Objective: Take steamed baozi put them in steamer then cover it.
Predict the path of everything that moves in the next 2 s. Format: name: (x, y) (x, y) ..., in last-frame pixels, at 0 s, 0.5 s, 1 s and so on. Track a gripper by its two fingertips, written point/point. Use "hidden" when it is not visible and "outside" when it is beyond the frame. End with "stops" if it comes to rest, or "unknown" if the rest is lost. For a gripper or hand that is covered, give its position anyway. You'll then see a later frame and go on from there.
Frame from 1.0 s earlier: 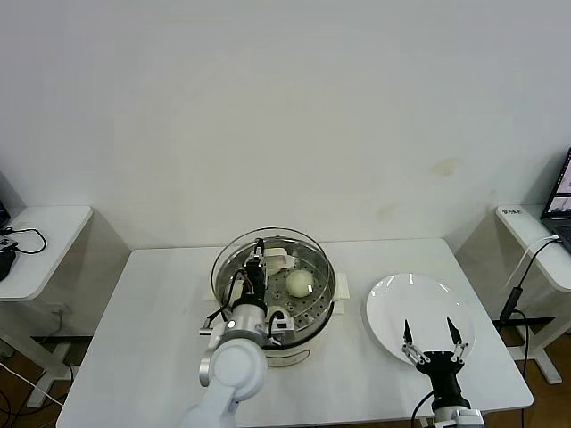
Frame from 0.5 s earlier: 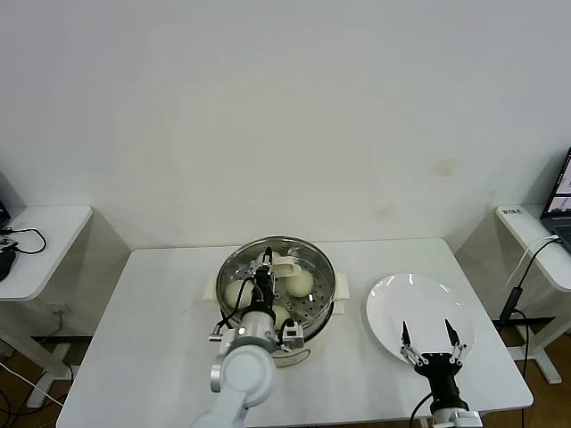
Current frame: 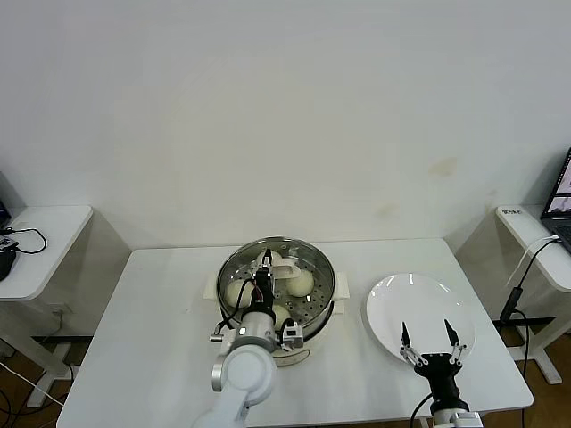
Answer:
robot's left gripper: (271, 252)/(272, 254) (274, 249)/(276, 263) (262, 248)/(272, 276) (192, 273)/(231, 293) (141, 334)/(187, 334)
robot's right gripper: (447, 321)/(407, 322) (445, 321)/(405, 322) (444, 323)/(404, 324) (434, 328)/(396, 332) (426, 350)/(388, 357)

